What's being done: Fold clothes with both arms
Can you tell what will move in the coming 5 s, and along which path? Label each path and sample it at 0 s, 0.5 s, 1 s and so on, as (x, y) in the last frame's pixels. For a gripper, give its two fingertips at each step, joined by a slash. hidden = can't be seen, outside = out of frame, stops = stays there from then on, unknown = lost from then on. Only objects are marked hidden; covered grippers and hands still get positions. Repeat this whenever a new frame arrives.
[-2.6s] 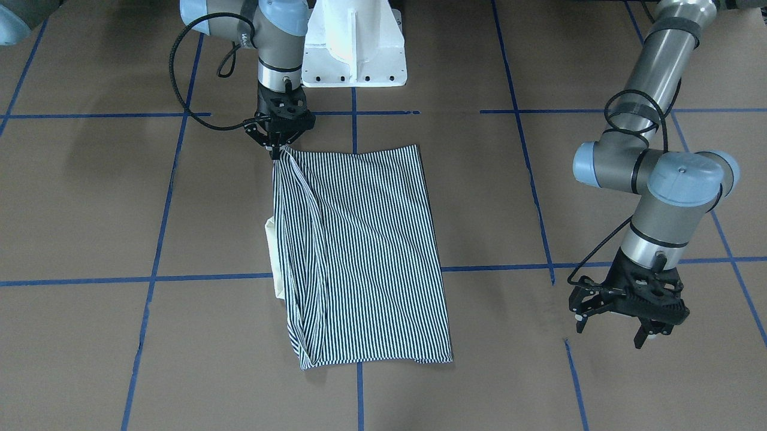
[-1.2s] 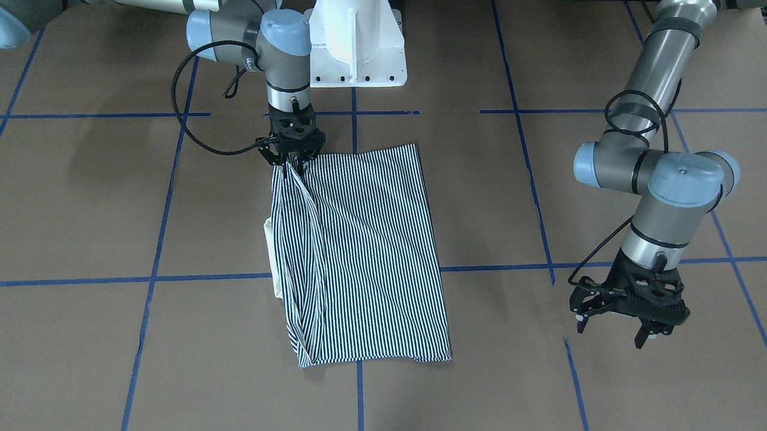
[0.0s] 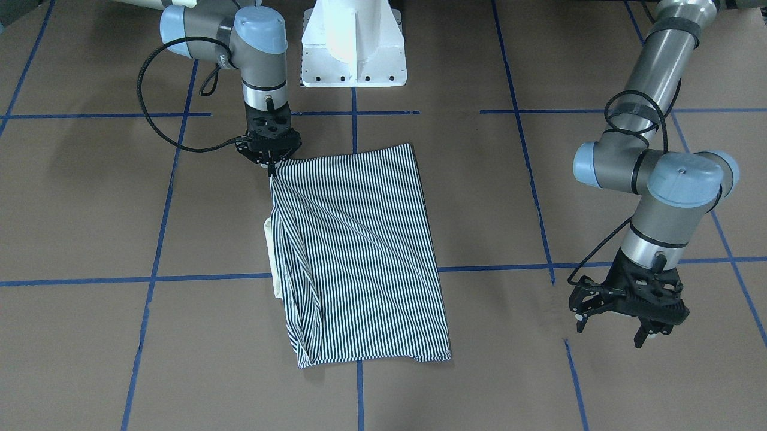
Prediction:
robot's left gripper: (634, 345)/(581, 331) (633, 345)/(580, 330) (630, 343)/(577, 328) (629, 343)/(577, 327) (631, 341)/(579, 326) (633, 340)/(581, 325) (633, 339)/(581, 325) (633, 339)/(581, 325) (634, 339)/(582, 324) (621, 333)/(570, 317) (541, 267)/(499, 254)
robot's right gripper: (273, 175)/(272, 175) (276, 174)/(256, 176) (296, 187)/(252, 190) (319, 232)/(284, 235) (333, 273)/(302, 275) (326, 279)/(306, 280) (312, 281)/(312, 281) (291, 280)/(291, 280) (284, 280)/(276, 281) (286, 275)/(243, 281) (240, 232)/(192, 240)

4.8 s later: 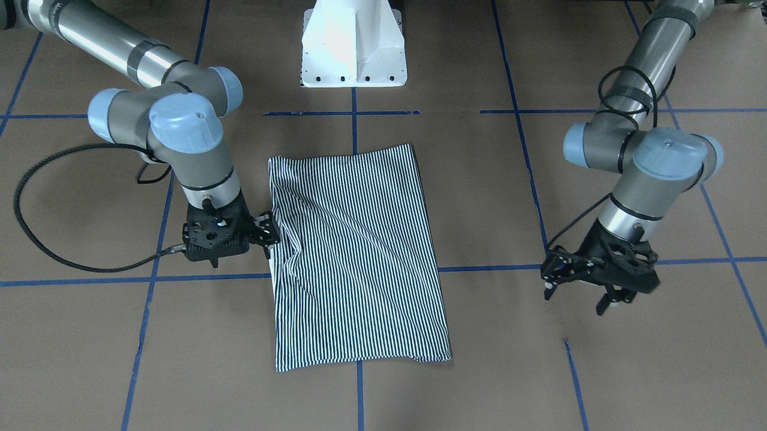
robot's left gripper: (581, 301)/(535, 287) (485, 214)/(447, 203) (439, 174)/(406, 168) (418, 165)/(399, 166) (409, 162)/(399, 162) (409, 159)/(398, 159) (407, 157)/(398, 158) (403, 157)/(402, 157) stops
robot's right gripper: (260, 250)/(212, 258) (231, 214)/(184, 218) (237, 198)/(196, 202) (239, 195)/(200, 199) (239, 195)/(200, 199) (240, 195)/(201, 199) (241, 195)/(202, 199) (264, 190)/(227, 191) (305, 176)/(275, 171) (309, 167)/(280, 159) (309, 167)/(282, 158)

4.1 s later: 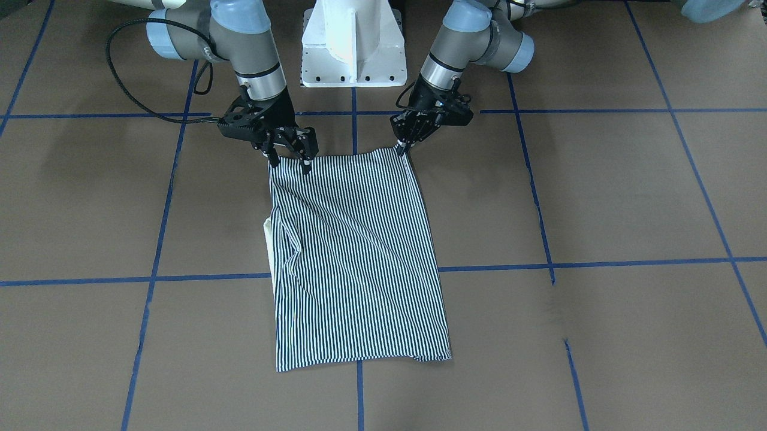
striped shirt: (356, 257) (356, 257) (356, 257) (356, 257) (356, 257) (356, 256) (357, 253) (360, 246) (358, 223) (354, 198) (352, 189)
robot's left gripper: (400, 156)/(400, 156) (400, 155)/(399, 155) (399, 153)/(398, 153) (398, 152)/(398, 152) (398, 152)/(397, 152) (398, 151)/(397, 151) (398, 151)/(397, 151) (396, 136)/(395, 136) (399, 87)/(398, 87) (402, 71)/(401, 70) (410, 119)/(409, 119)
robot's right gripper: (307, 173)/(278, 168) (309, 165)/(281, 157) (309, 168)/(282, 160) (307, 175)/(282, 166) (306, 178)/(282, 170) (305, 179)/(283, 171) (298, 176)/(297, 175) (300, 170)/(299, 170) (292, 108)/(291, 108) (297, 94)/(296, 94) (302, 154)/(301, 153)

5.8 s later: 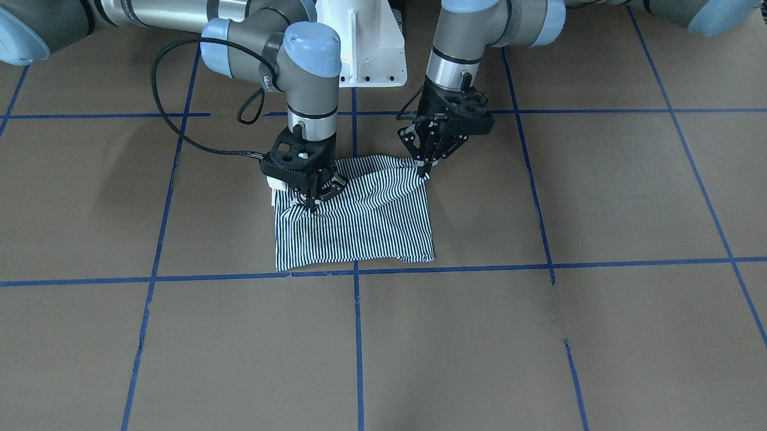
robot's left gripper: (428, 211)/(427, 211) (436, 231)/(435, 231) (449, 232)/(431, 232) (493, 234)/(448, 228) (495, 235)/(450, 229) (495, 234)/(450, 229) (495, 234)/(450, 228) (474, 229)/(431, 225) (438, 218)/(398, 216) (439, 232)/(399, 233) (457, 274)/(415, 274)
robot's right gripper: (312, 218)/(311, 218) (309, 222)/(308, 222) (320, 224)/(305, 219) (352, 210)/(309, 202) (354, 202)/(312, 199) (338, 233)/(296, 227) (297, 298)/(250, 291) (279, 310)/(227, 306) (277, 302)/(224, 299) stops

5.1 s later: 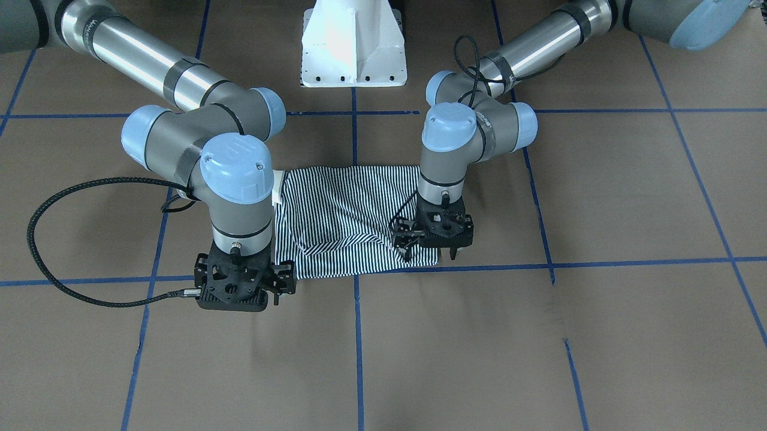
robot's left gripper: (462, 281)/(419, 282) (484, 298)/(439, 294) (498, 287)/(452, 278) (501, 287)/(455, 278) (501, 287)/(455, 278) (501, 287)/(455, 278) (500, 287)/(454, 278) (502, 276)/(456, 266) (536, 233)/(488, 220) (663, 194)/(605, 178) outside/(721, 144)
robot's right gripper: (275, 301)/(223, 298) (283, 291)/(232, 289) (329, 255)/(291, 253) (324, 250)/(303, 248) (316, 253)/(306, 252) (304, 260)/(303, 260) (292, 270)/(291, 270) (304, 271)/(274, 270) (251, 252)/(199, 255) (106, 204)/(44, 213) outside

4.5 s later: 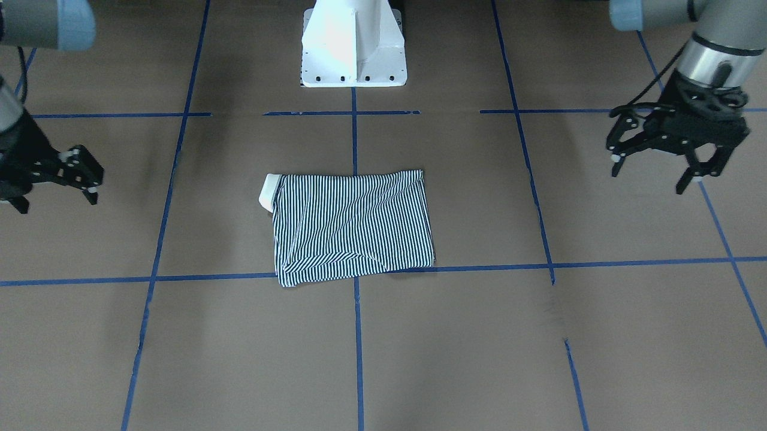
robot's left gripper: (672, 193)/(613, 177) outside/(722, 143) outside/(766, 151) outside outside outside outside outside outside outside outside
robot's right gripper: (98, 203)/(35, 211) outside outside outside outside stops

